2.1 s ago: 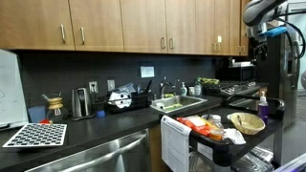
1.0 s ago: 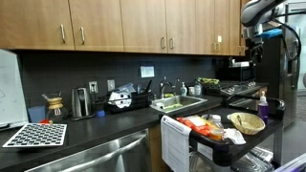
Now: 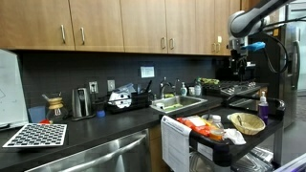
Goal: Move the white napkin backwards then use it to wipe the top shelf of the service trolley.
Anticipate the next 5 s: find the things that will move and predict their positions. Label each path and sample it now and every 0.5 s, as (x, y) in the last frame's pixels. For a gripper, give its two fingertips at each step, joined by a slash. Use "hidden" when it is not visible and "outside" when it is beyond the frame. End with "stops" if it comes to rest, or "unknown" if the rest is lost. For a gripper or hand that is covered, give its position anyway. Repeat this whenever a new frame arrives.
gripper: (243, 75)/(237, 78) (241, 81)/(234, 85) (240, 88)/(233, 92) (239, 94)/(230, 99) (237, 98)/(228, 102) (233, 100)/(224, 104) (233, 108)/(224, 112) (234, 118)/(226, 123) (233, 125)/(227, 130) (232, 127)/(227, 132) (234, 131)/(229, 136)

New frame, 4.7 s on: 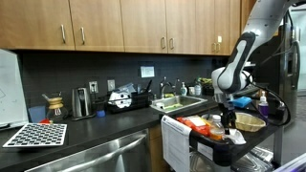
white napkin: (234, 136) (235, 136) (235, 135) (233, 131) (233, 123) (234, 112) (233, 103) (226, 99) (219, 96) (215, 95) (216, 98)
gripper: (233, 128)/(227, 133) (235, 133)/(230, 138) (232, 134)/(231, 136) (230, 132)/(230, 132) (231, 123)/(231, 123) (233, 110)/(233, 110) (232, 104)/(232, 104) (224, 98)/(224, 98) (218, 96)/(217, 96) (215, 95)/(215, 95) (215, 98)/(215, 98)

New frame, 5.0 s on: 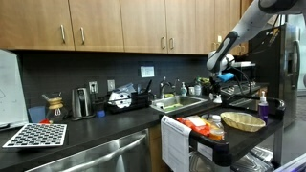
white napkin: (216, 98) (217, 101) (215, 106) (213, 111) (211, 113) (209, 115) (209, 115) (209, 115) (209, 115) stops
gripper: (215, 98)/(215, 98) (216, 101)/(216, 101) (216, 106)/(216, 106) (213, 110)/(213, 110) (212, 111)/(210, 112) (213, 107)/(209, 110) (214, 106)/(209, 110) (214, 110)/(211, 112) (213, 112)/(213, 113) (213, 114)/(213, 114) (215, 115)/(215, 115)

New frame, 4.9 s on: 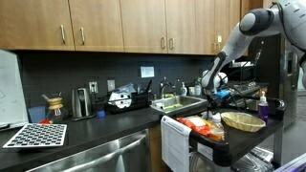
white napkin: (211, 116) (215, 114) (219, 112) (227, 111) (233, 109) (239, 109) (247, 111) (255, 113) (264, 115) (258, 115) (245, 112)
gripper: (214, 116)/(214, 116) (217, 114)/(217, 114) (222, 111)/(222, 111) (229, 109)/(229, 109) (237, 110)/(237, 110) (242, 110)/(242, 110) (250, 112)/(249, 112) (260, 114)/(260, 114) (269, 117)/(268, 117) (264, 116)/(264, 116) (248, 113)/(248, 113)

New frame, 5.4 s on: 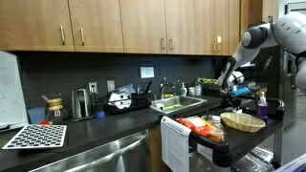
white napkin: (234, 111) (226, 112) (218, 114) (211, 115) (209, 118) (207, 120) (209, 119) (211, 117) (213, 116) (217, 114) (222, 112)
wicker basket: (243, 121) (243, 122) (243, 122) (243, 122) (244, 124) (246, 126) stops
gripper: (238, 111)/(238, 111) (227, 112)/(227, 112) (219, 112)/(219, 112) (213, 114)/(213, 114) (211, 117)/(211, 117) (211, 120)/(211, 120) (212, 122)/(212, 122) (212, 119)/(212, 119) (216, 115)/(216, 115) (227, 113)/(227, 113) (232, 112)/(232, 112)

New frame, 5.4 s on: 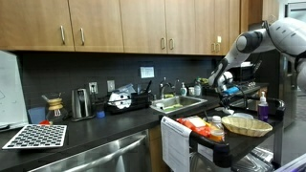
white napkin: (226, 111) (222, 110) (220, 109) (218, 108) (213, 109) (207, 111) (201, 113) (193, 116) (190, 117) (194, 116) (198, 115)
gripper: (228, 111)/(228, 111) (223, 110)/(223, 110) (220, 108)/(220, 108) (219, 108)/(219, 108) (213, 109)/(212, 109) (207, 111)/(207, 111) (201, 113)/(201, 113) (194, 116)/(194, 116) (189, 118)/(189, 118) (190, 118)/(190, 118) (198, 115)/(198, 115)

